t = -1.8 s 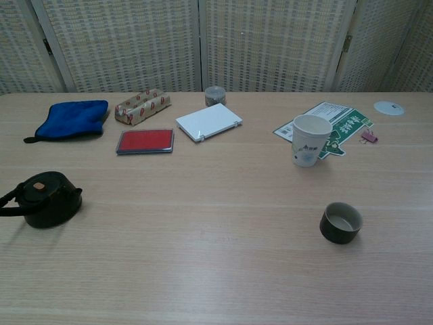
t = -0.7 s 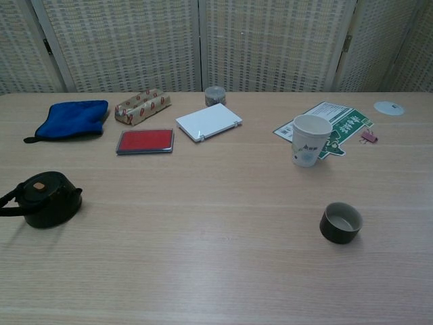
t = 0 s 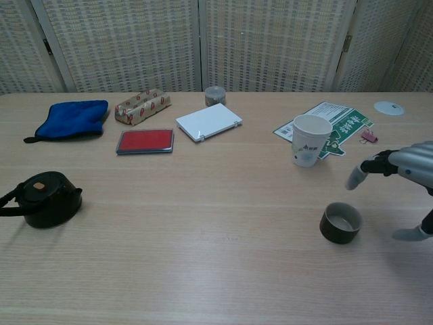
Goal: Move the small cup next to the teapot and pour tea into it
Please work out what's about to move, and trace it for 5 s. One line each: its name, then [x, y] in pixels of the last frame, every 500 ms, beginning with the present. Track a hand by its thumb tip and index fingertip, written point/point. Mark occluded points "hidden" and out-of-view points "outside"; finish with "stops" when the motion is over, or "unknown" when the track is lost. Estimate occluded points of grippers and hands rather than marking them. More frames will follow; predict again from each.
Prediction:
small dark teacup: [341, 223] [341, 223] [339, 222] [313, 207] [246, 185] [192, 185] [171, 191] [165, 194] stops
right robot hand: [394, 235]/[348, 188] [370, 236]/[329, 194] [352, 236]/[319, 201] [324, 222]/[298, 194] [256, 200]/[233, 174] [202, 198]/[180, 175] [181, 203]/[160, 180] [176, 202]/[153, 177] [203, 181]/[172, 147] [312, 138]/[282, 98] [432, 129]/[405, 77]

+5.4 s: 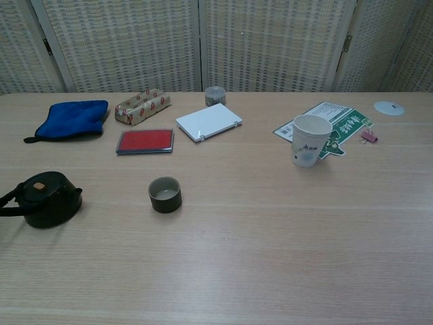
black teapot: [45, 200] [45, 200] [45, 200] [45, 200] [45, 196] [48, 187] [51, 183] stops
left robot hand: outside [4, 188]/[43, 129] [42, 207]/[82, 143] [47, 221]/[90, 161] [26, 215]/[70, 159] [16, 205]/[60, 152] [8, 203]/[48, 156] [1, 210]/[32, 175] [3, 215]/[28, 185] [3, 223]/[22, 196] [5, 230]/[16, 206]

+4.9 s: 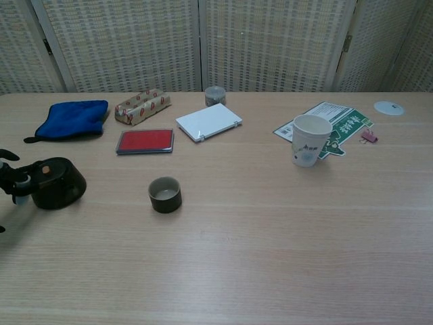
black teapot: [51, 183] [50, 186] [46, 189] [44, 191] [36, 191] [32, 170] [37, 149] [61, 142] [91, 141] [105, 147] [110, 149]
left robot hand: [4, 230]/[19, 204] [7, 234]/[5, 216] [8, 240]/[0, 219] [36, 219]/[0, 198] [49, 174]/[0, 168] [48, 131]/[0, 137] [53, 107]/[3, 113] [80, 105]/[23, 103] [114, 108]/[60, 103] [128, 119]/[79, 112] [134, 127]/[89, 119]

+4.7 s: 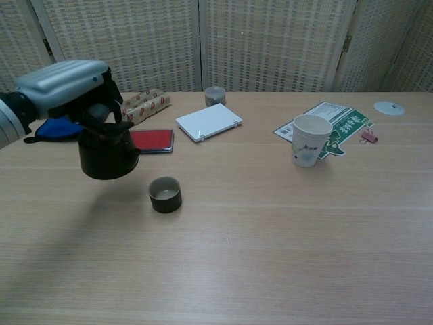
black teapot: [108, 148] [111, 149] [115, 150] [123, 153] [128, 154] [128, 152] [128, 152] [126, 150] [127, 149] [128, 148] [132, 146]
left robot hand: [132, 124]/[85, 116] [136, 129]/[91, 120] [142, 134]/[99, 124] [153, 140]/[111, 129] [159, 148]/[120, 138] [160, 151]/[123, 142] [161, 151]/[123, 142] [159, 150]/[122, 141] [159, 150]/[122, 141] [161, 149]/[124, 139] [161, 136]/[121, 127]

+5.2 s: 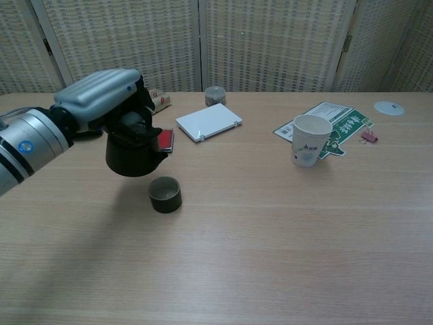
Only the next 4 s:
black teapot: [134, 146] [104, 144] [81, 156] [82, 171] [78, 179] stops
left robot hand: [161, 130]/[120, 121] [125, 102]/[73, 104] [104, 115]/[49, 116] [105, 138]/[51, 137] [105, 149]/[52, 149] [100, 141]/[68, 140] [80, 135]/[85, 119] [25, 155]/[31, 108] outside

